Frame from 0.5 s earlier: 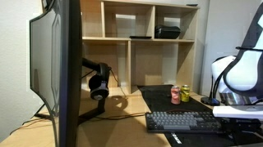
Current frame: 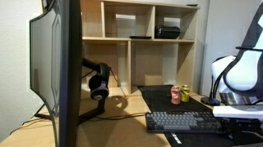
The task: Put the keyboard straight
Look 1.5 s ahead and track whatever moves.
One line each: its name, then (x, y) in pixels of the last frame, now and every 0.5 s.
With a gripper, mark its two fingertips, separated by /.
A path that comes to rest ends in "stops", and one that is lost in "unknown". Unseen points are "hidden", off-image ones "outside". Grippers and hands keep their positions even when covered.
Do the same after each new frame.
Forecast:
black two-finger robot gripper: (233, 142)/(261, 144) (232, 142)/(261, 144) (221, 127)/(251, 133) (214, 119)/(245, 127)

